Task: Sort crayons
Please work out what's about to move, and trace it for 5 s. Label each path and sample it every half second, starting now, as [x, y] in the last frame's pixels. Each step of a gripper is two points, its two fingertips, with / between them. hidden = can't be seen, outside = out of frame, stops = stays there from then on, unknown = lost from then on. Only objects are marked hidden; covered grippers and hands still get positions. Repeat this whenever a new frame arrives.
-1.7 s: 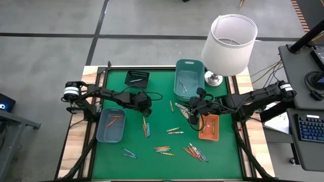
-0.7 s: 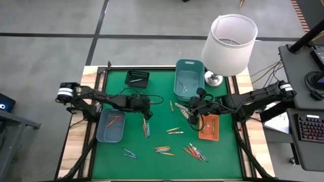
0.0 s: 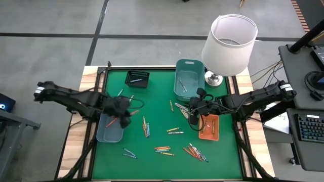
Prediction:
orange crayon: [133, 113] [125, 118] [117, 122] [112, 124] stops
robot's left gripper: [129, 115]/[129, 115] [108, 121]/[108, 121] [109, 119]/[112, 122] [123, 99]/[125, 102] [129, 90]/[131, 92] [130, 94]/[133, 98] [132, 95]/[135, 99] [133, 97]/[134, 98] [138, 97]/[138, 98] [163, 100]/[163, 100] [168, 102]/[168, 102]
robot's right gripper: [184, 105]/[184, 104] [184, 105]/[184, 104] [184, 105]/[184, 104] [184, 105]/[184, 104] [184, 105]/[184, 104] [184, 106]/[185, 104] [185, 106]/[185, 105] [185, 106]/[185, 105] [185, 106]/[185, 105] [179, 109]/[179, 107] [175, 106]/[175, 102]

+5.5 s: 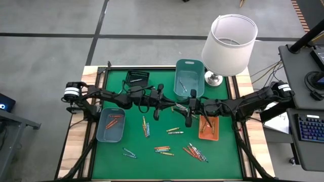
yellow crayon: [173, 104] hidden hidden hidden hidden hidden [209, 126] stops
robot's left gripper: [176, 103]/[176, 103] [176, 102]/[176, 104] [169, 101]/[169, 105] [162, 97]/[162, 101] [155, 94]/[157, 98] [127, 84]/[129, 86] [118, 86]/[120, 88] [118, 88]/[121, 90] [119, 91]/[123, 94] [119, 91]/[124, 95] [121, 92]/[123, 94]
robot's right gripper: [173, 108]/[175, 103] [174, 105]/[174, 105] [197, 121]/[197, 121] [210, 125]/[211, 124] [205, 127]/[208, 123] [199, 126]/[200, 122] [198, 124]/[199, 120] stops

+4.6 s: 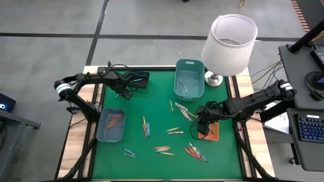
blue crayon: [119, 94] [119, 94] [118, 95] hidden hidden hidden hidden hidden [142, 79] stops
robot's left gripper: [119, 91]/[123, 94] [121, 93]/[123, 94] [120, 93]/[120, 93] [126, 82]/[126, 82] [139, 74]/[139, 74] [139, 75]/[139, 75] [141, 73]/[141, 75] [151, 75]/[151, 76] [153, 96]/[153, 98] [153, 109]/[153, 110] [153, 109]/[153, 110]
robot's right gripper: [197, 123]/[198, 119] [196, 123]/[198, 119] [197, 122]/[198, 119] [196, 122]/[198, 119] [196, 122]/[198, 118] [196, 122]/[198, 118] [196, 121]/[198, 117] [189, 125]/[191, 122] [185, 127]/[187, 124] [182, 128]/[184, 125] [180, 132]/[180, 128]

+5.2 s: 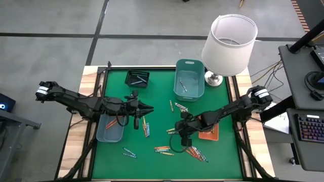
white crayon: [176, 132] hidden hidden hidden hidden hidden [168, 118] hidden hidden hidden hidden
robot's left gripper: [154, 108]/[154, 110] [154, 107]/[154, 109] [153, 108]/[154, 109] [153, 108]/[154, 109] [153, 108]/[154, 109] [154, 107]/[154, 108] [154, 105]/[154, 106] [152, 87]/[152, 89] [150, 79]/[150, 80] [150, 81]/[150, 82] [151, 87]/[151, 88]
robot's right gripper: [177, 133]/[177, 129] [176, 134]/[176, 130] [179, 134]/[179, 130] [179, 134]/[179, 130] [180, 134]/[180, 134] [177, 131]/[177, 131] [175, 92]/[175, 92] [194, 80]/[195, 80] [193, 82]/[193, 82] [190, 86]/[191, 82] [188, 89]/[189, 86]

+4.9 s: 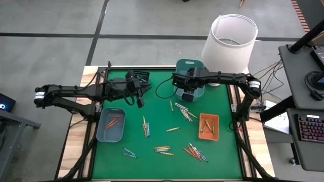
yellow crayon: [173, 129] [173, 129] [173, 129] [173, 129] [173, 129] [173, 129] [173, 129] [173, 129] [173, 129] [173, 118] [163, 113]
robot's left gripper: [151, 86]/[152, 87] [149, 94]/[150, 95] [151, 110]/[151, 111] [147, 121]/[147, 123] [155, 124]/[155, 126] [167, 122]/[166, 127] [174, 125]/[174, 131] [172, 126]/[173, 130] [171, 128]/[171, 128] [172, 117]/[172, 117] [161, 112]/[161, 112]
robot's right gripper: [188, 88]/[189, 84] [188, 102]/[189, 99] [192, 121]/[192, 117] [196, 129]/[196, 126] [198, 132]/[197, 129] [197, 134]/[197, 130] [193, 134]/[193, 131] [191, 136]/[191, 132] [189, 136]/[189, 133] [181, 137]/[181, 133] [173, 124]/[173, 120]

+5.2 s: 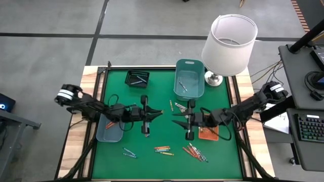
yellow crayon: [159, 112] [165, 114] hidden hidden hidden hidden hidden hidden hidden [205, 132] [205, 132]
robot's left gripper: [162, 113]/[162, 113] [169, 115]/[169, 115] [170, 114]/[170, 115] [168, 110]/[168, 116] [160, 98]/[161, 103] [147, 86]/[149, 91] [140, 85]/[142, 89] [139, 87]/[140, 91] [140, 87]/[141, 92] [143, 93]/[144, 98] [147, 99]/[149, 102]
robot's right gripper: [172, 120]/[172, 115] [169, 118]/[170, 110] [169, 113]/[169, 112] [177, 106]/[177, 106] [194, 116]/[194, 116] [206, 125]/[206, 125] [211, 121]/[212, 121] [213, 120]/[213, 120] [208, 120]/[212, 120] [199, 112]/[203, 110] [191, 110]/[193, 107]

